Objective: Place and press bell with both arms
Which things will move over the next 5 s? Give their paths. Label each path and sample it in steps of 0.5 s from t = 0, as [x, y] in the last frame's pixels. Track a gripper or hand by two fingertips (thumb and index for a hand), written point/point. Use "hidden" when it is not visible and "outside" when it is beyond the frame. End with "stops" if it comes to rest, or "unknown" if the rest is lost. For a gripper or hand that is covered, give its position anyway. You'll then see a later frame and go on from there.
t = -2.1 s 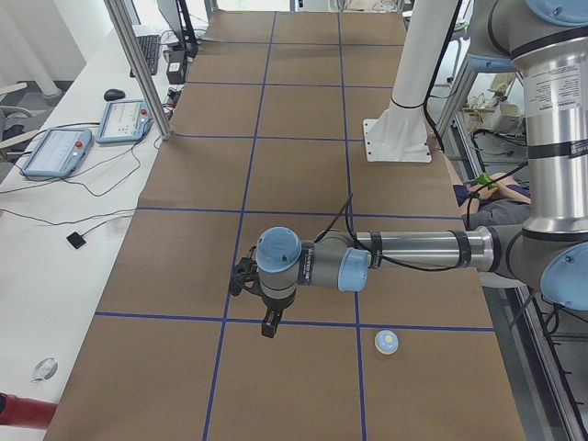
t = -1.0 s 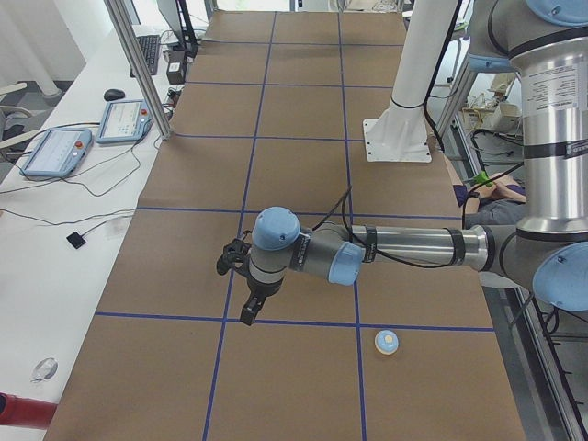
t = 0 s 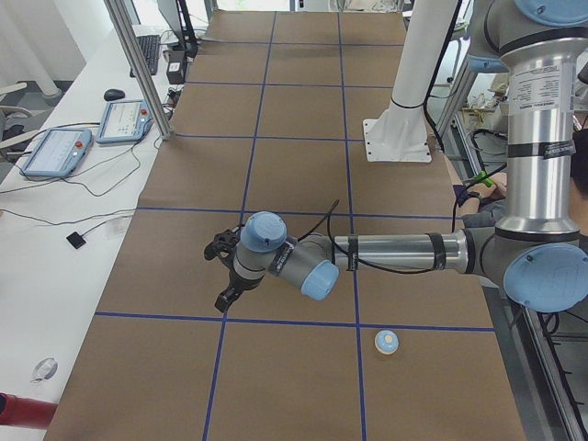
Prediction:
robot's left gripper: [225, 307]/[248, 284] [256, 308]/[274, 285] [309, 328]/[321, 301] [356, 350]/[363, 321] [372, 351]/[376, 323] [382, 359]/[385, 330] [382, 356]/[386, 327] [383, 355]/[387, 326] [383, 354]/[388, 326] [385, 353]/[388, 332] [386, 353]/[389, 333]

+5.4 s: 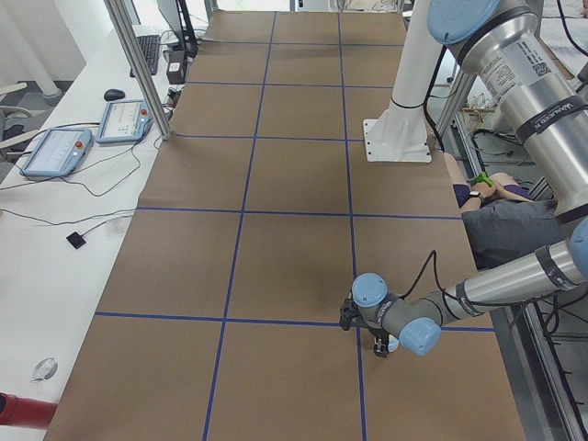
small blue bell: [387, 342] [378, 323] [368, 301] [337, 256] [307, 211] [286, 175] [285, 159] [285, 143] [284, 133] stops
robot's left gripper: [385, 351]/[389, 331] [384, 332]/[387, 312] [367, 311]/[372, 292] [332, 265]/[337, 248] [300, 220]/[305, 205] [278, 178]/[283, 165] [276, 145]/[279, 134] [282, 142]/[284, 131] [284, 139]/[285, 129] [283, 141]/[285, 131] [282, 139]/[285, 125]

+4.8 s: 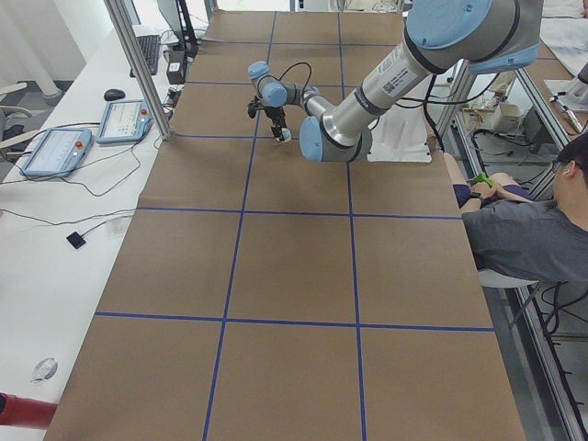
robot's left gripper: [282, 141]/[285, 128] [278, 131]/[281, 118] [273, 135]/[279, 119] [274, 171]/[286, 154] [260, 203]/[275, 185] [255, 260]/[268, 236] [253, 322]/[272, 295] [273, 351]/[288, 317] [277, 345]/[286, 309] [274, 341]/[284, 305] [273, 340]/[284, 305]
robot's right gripper: [300, 5]/outside [299, 5]/outside [299, 4]/outside [295, 1]/outside outside outside [272, 10]/[267, 2] [268, 36]/[264, 29] [274, 69]/[272, 62] [279, 98]/[279, 88] [281, 113]/[281, 112]

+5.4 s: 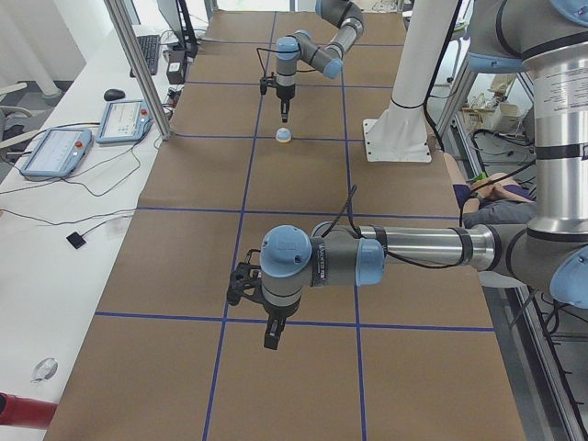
hand on the right: [491, 176]/[486, 181] [491, 176]/[486, 181] [491, 176]/[486, 181] [491, 176]/[486, 181] [490, 176]/[485, 180] [487, 172]/[482, 177] [483, 168]/[478, 173] [482, 167]/[477, 173] [485, 172]/[480, 177] [488, 177]/[482, 182] [489, 179]/[483, 184]
robot's left gripper: [274, 340]/[284, 305] [274, 340]/[284, 305] [273, 340]/[283, 305] [272, 339]/[283, 304] [272, 339]/[283, 304] [272, 338]/[283, 303] [268, 327]/[278, 293] [263, 317]/[274, 285] [263, 317]/[274, 285] [265, 319]/[276, 287] [267, 321]/[278, 289]
robot's right gripper: [281, 120]/[281, 120] [279, 126]/[279, 126] [280, 128]/[280, 128] [280, 128]/[280, 128] [279, 127]/[279, 127] [269, 112]/[269, 111] [260, 84]/[261, 75] [257, 47]/[256, 38] [273, 16]/[270, 7] [292, 8]/outside [295, 7]/outside

